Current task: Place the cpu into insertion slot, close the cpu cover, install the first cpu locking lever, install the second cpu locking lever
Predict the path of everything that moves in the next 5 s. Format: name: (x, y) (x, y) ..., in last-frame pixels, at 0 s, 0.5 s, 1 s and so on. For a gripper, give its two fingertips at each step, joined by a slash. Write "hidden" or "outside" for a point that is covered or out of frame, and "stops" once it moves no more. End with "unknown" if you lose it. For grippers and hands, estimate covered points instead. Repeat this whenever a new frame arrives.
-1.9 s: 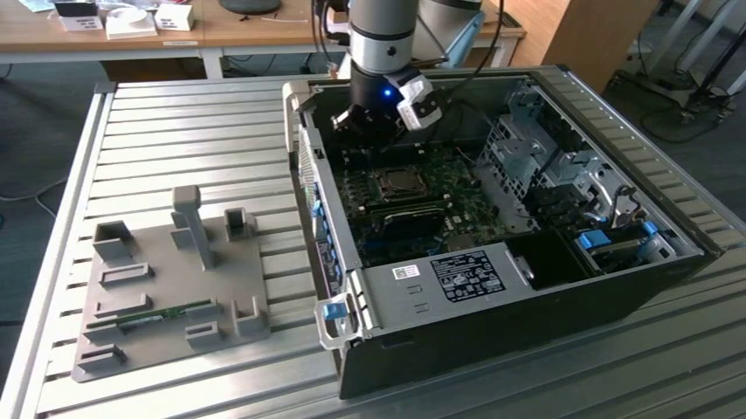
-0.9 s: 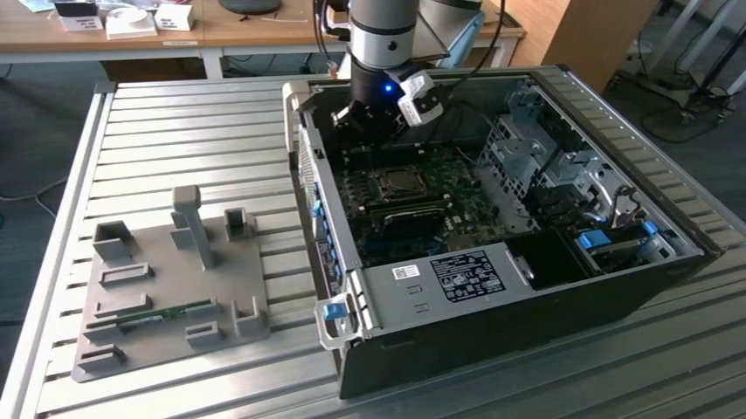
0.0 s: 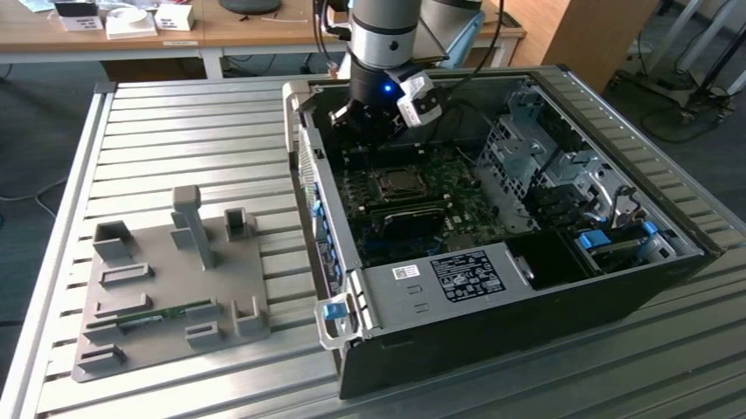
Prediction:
gripper: (371, 163)/(370, 163) (370, 162)/(370, 162) (369, 158)/(368, 158) (366, 157)/(366, 157) (363, 156)/(363, 156) (363, 155)/(362, 155) (361, 151)/(361, 151) stops

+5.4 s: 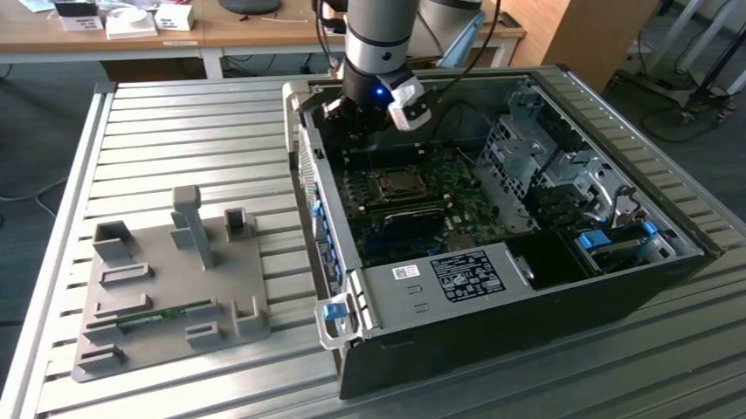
metal cpu locking lever: (368, 152) (371, 151) (374, 151) (379, 153) (390, 156) stops
gripper: (361, 147)/(361, 147) (366, 146)/(366, 146) (368, 146)/(368, 146) (371, 146)/(371, 146) (376, 145)/(376, 145) (378, 145)/(378, 145) (379, 145)/(379, 145) stops

